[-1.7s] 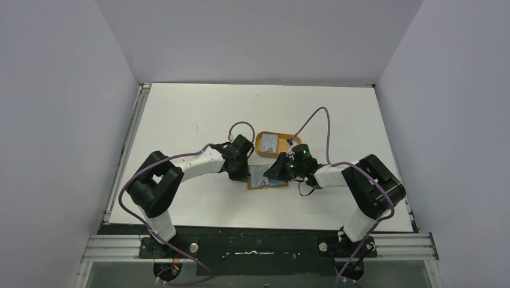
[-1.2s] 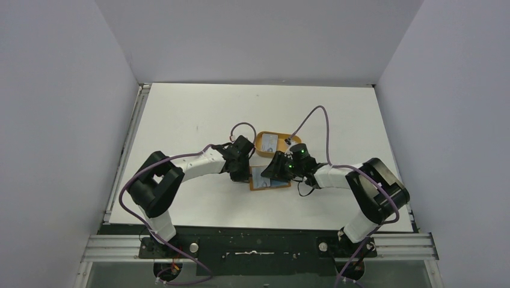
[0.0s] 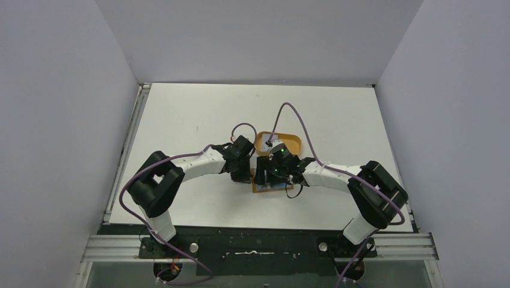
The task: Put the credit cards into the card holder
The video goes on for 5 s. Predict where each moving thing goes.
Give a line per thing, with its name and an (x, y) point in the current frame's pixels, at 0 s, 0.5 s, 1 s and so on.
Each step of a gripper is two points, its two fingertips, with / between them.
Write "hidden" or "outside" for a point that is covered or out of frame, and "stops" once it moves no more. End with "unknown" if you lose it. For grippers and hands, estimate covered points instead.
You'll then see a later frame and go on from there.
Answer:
robot's left gripper: (250, 182)/(250, 182) (250, 182)/(250, 182) (250, 181)/(250, 181) (247, 181)/(247, 181) (245, 182)/(245, 182) (240, 176)/(240, 176) (231, 180)/(231, 180) stops
robot's right gripper: (256, 181)/(268, 179) (261, 175)/(276, 173) (283, 160)/(297, 161) (294, 172)/(299, 172) (303, 180)/(303, 180) (288, 152)/(304, 154) (275, 140)/(289, 145) (270, 138)/(282, 142) (269, 142)/(277, 144) (272, 143)/(279, 145) (273, 143)/(278, 145)

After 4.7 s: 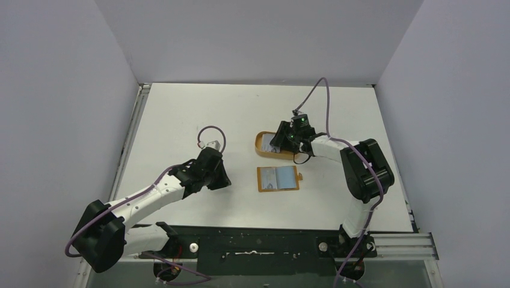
grey credit card: (272, 143) (274, 143) (276, 142) (288, 127) (289, 138) (293, 164) (296, 185) (297, 184) (298, 183) stops
robot's left gripper: (230, 183)/(230, 183) (231, 183)/(231, 183) (231, 183)/(231, 183) (231, 178)/(231, 178) (236, 176)/(238, 176) (252, 177)/(261, 177) (267, 172)/(276, 172) (275, 172)/(284, 172) (273, 175)/(282, 176) (273, 174)/(282, 175) (274, 175)/(277, 175)
robot's right gripper: (272, 143)/(280, 146) (276, 142)/(278, 143) (280, 141)/(280, 141) (294, 119)/(294, 119) (292, 135)/(292, 135) (293, 167)/(293, 167) (296, 181)/(296, 181) (295, 181)/(295, 181) (299, 182)/(299, 182) stops

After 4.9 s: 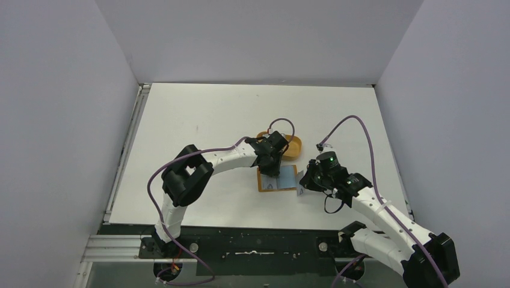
grey credit card: (301, 183) (301, 183) (301, 183) (301, 183) (295, 189) (298, 183) (297, 178) (295, 176) (295, 179) (294, 181) (288, 181)
robot's right gripper: (301, 183)/(301, 183) (301, 183)/(301, 183) (301, 182)/(301, 182) (302, 182)/(302, 182) (294, 185)/(294, 185) (298, 181)/(298, 181) (299, 175)/(299, 175) (295, 176)/(295, 176) (296, 177)/(296, 177) (294, 180)/(294, 180) (286, 180)/(286, 180)

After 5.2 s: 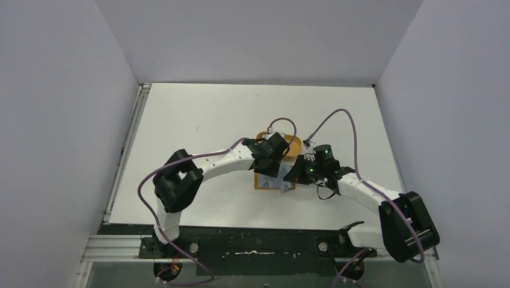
orange card holder with blue sleeves: (275, 177) (274, 177) (265, 177) (262, 177) (261, 177) (261, 177) (261, 177) (260, 176) (258, 174) (260, 174) (264, 174)
grey credit card: (266, 177) (265, 177) (257, 176) (254, 176) (253, 176) (253, 176) (252, 176) (251, 176) (250, 176) (252, 175) (255, 175)
grey credit card: (286, 181) (281, 183) (273, 182) (270, 182) (270, 182) (269, 179) (267, 178) (266, 177) (263, 175) (266, 176) (267, 175)
robot's left gripper: (267, 173)/(273, 174) (258, 173)/(267, 174) (251, 171)/(264, 171) (259, 164)/(270, 163) (256, 164)/(260, 164) (242, 173)/(245, 173) (235, 174)/(238, 174) (236, 177)/(238, 177) (237, 180)/(238, 180) (241, 179)/(241, 179) (245, 178)/(245, 178)
robot's right gripper: (284, 179)/(284, 179) (279, 181)/(279, 181) (271, 181)/(271, 181) (267, 180)/(267, 180) (267, 179)/(267, 179) (267, 176)/(267, 176) (266, 176)/(266, 176) (264, 176)/(264, 176) (261, 174)/(261, 174) (265, 176)/(265, 176) (266, 175)/(266, 175)

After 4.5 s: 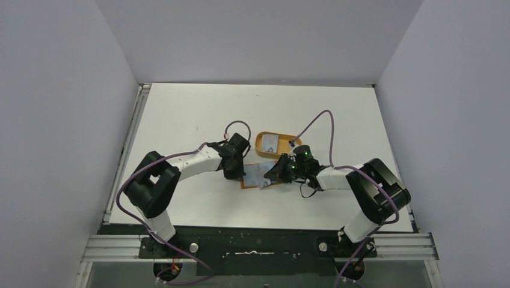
orange card holder with blue sleeves: (261, 174) (264, 174) (266, 173) (267, 173) (267, 173) (267, 173) (267, 173) (269, 174) (271, 175) (272, 176) (274, 178)
grey credit card: (252, 175) (255, 175) (257, 175) (258, 175) (258, 175) (258, 175) (258, 175) (260, 175) (262, 175) stops
robot's left gripper: (241, 179)/(241, 179) (246, 178)/(246, 178) (248, 178)/(248, 178) (248, 178)/(248, 178) (248, 178)/(248, 178) (248, 178)/(248, 178) (248, 178)/(248, 178) (249, 178)/(249, 178) (252, 179)/(252, 179) stops

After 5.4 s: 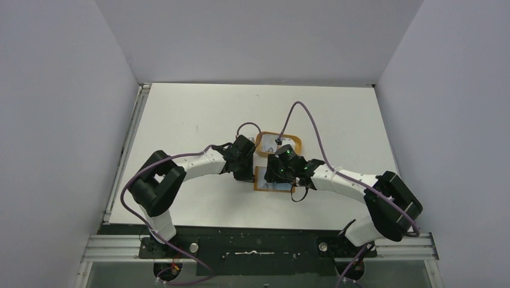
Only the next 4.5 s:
robot's left gripper: (254, 181)/(254, 181) (250, 176)/(250, 176) (229, 178)/(239, 177) (225, 181)/(235, 180) (227, 182)/(235, 181) stops
robot's right gripper: (266, 177)/(274, 177) (278, 164)/(287, 166) (276, 141)/(290, 145) (271, 144)/(282, 147) (271, 144)/(278, 146) (274, 144)/(277, 145) (276, 141)/(276, 141) (276, 141)/(276, 141) (275, 142)/(275, 142) (272, 144)/(281, 149)

